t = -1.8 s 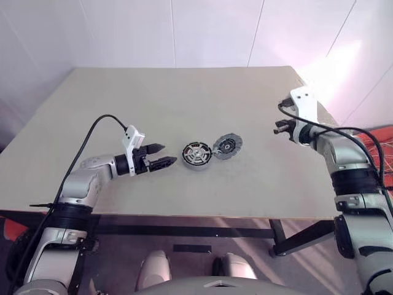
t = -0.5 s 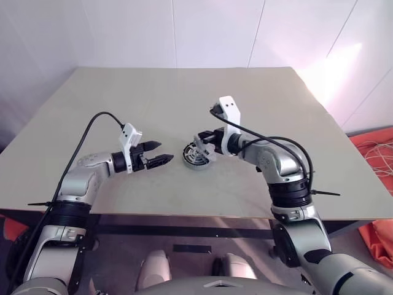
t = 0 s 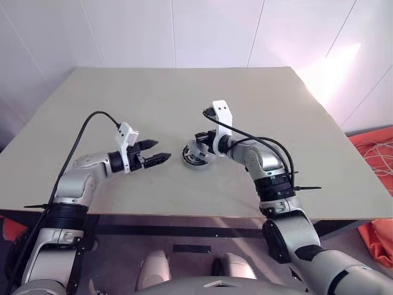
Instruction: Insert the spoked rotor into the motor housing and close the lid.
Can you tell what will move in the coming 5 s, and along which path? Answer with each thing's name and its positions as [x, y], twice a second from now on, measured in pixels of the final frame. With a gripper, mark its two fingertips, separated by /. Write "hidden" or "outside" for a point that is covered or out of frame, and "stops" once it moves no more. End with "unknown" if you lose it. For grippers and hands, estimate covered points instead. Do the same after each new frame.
left gripper: [171, 154]/[158, 142] [171, 154]/[158, 142] [172, 154]/[159, 142] [168, 154]/[155, 142] [162, 153]/[149, 142] [161, 151]/[148, 140] [169, 153]/[155, 142] [182, 162]/[171, 149] [179, 160]/[168, 147] [178, 159]/[166, 147] [176, 160]/[164, 148]
right gripper: [195, 135]/[198, 142] [204, 120]/[208, 127] [224, 132]/[230, 135] [211, 146]/[216, 145] [194, 152]/[200, 150] [194, 149]/[200, 148] [200, 143]/[206, 141] [199, 150]/[207, 141] [192, 154]/[206, 142] [190, 159]/[202, 144] [190, 158]/[201, 144]

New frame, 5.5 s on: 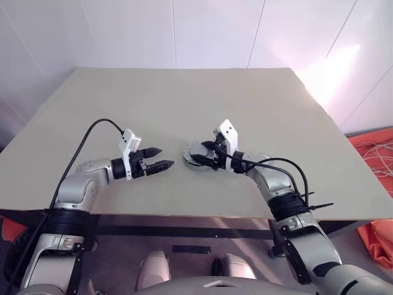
left gripper: [174, 162]/[162, 150] [172, 160]/[160, 149] [172, 160]/[159, 149] [170, 160]/[158, 148] [171, 158]/[159, 147] [180, 151]/[172, 147] [188, 147]/[184, 147] [193, 152]/[188, 150] stops
right gripper: [190, 155]/[201, 143] [189, 154]/[201, 141] [190, 156]/[200, 143] [188, 157]/[199, 143] [190, 159]/[200, 144] [190, 159]/[200, 144] [190, 159]/[200, 144] [190, 159]/[200, 144] [190, 159]/[200, 144] [192, 160]/[203, 143] [200, 130]/[213, 123]

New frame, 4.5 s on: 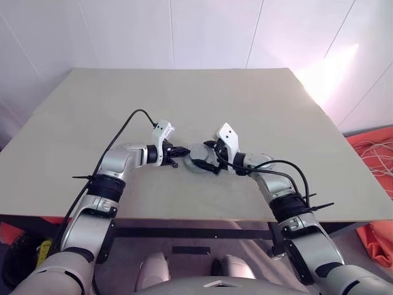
round grey motor housing: [198, 159] [200, 160] [201, 160] [201, 160] [201, 159] [199, 157] [198, 155] [199, 150] [202, 129] [196, 114] [191, 112]
round grey motor lid: [198, 156] [200, 157] [201, 157] [201, 157] [201, 156] [199, 154] [198, 153] [199, 148] [202, 125] [196, 110] [191, 108]
left gripper: [190, 151]/[186, 149] [190, 152]/[186, 150] [191, 152]/[187, 151] [191, 153]/[186, 151] [189, 153]/[185, 151] [187, 154]/[183, 151] [187, 153]/[183, 151] [182, 146]/[179, 145] [166, 123]/[162, 124] [161, 122]/[157, 126] [171, 129]/[169, 136]
right gripper: [192, 160]/[203, 143] [200, 130]/[213, 123] [223, 140]/[230, 141] [214, 154]/[221, 158] [201, 153]/[213, 164] [194, 149]/[207, 162] [196, 150]/[206, 160] [197, 143]/[206, 156] [203, 121]/[207, 135] [199, 106]/[202, 123] [193, 104]/[198, 121]

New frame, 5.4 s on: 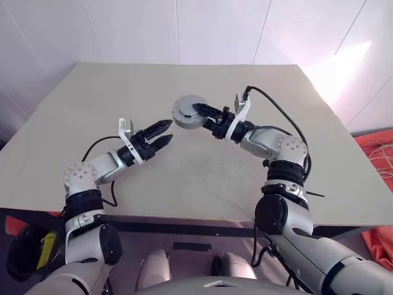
round grey motor housing: [190, 113] [184, 124] [185, 123] [186, 124] [174, 121] [127, 129] [117, 134] [110, 138] [106, 141] [115, 137] [111, 139]
round grey motor lid: [190, 109] [184, 120] [185, 119] [186, 120] [174, 118] [127, 127] [117, 132] [109, 135] [105, 138] [115, 134] [110, 136]
left gripper: [173, 120]/[173, 135] [176, 114]/[175, 130] [179, 116]/[176, 129] [181, 116]/[177, 130] [169, 114]/[167, 128] [122, 124]/[123, 136] [107, 126]/[110, 140] [94, 128]/[97, 142] [69, 134]/[74, 149] [132, 111]/[115, 116] [173, 134]/[155, 127]
right gripper: [192, 105]/[197, 122] [185, 116]/[192, 131] [186, 114]/[193, 130] [187, 112]/[194, 130] [196, 109]/[204, 125] [198, 113]/[207, 128] [197, 115]/[205, 130] [196, 116]/[205, 131] [195, 117]/[203, 132] [203, 122]/[210, 124] [226, 138]/[240, 125]

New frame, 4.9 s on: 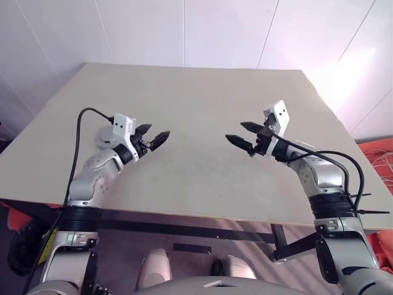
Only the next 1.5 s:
left gripper: [170, 131]/[152, 125] [182, 146]/[167, 137] [188, 151]/[173, 140] [187, 151]/[173, 140]
right gripper: [225, 135]/[240, 123] [230, 147]/[240, 132] [231, 153]/[239, 138] [229, 154]/[238, 140]

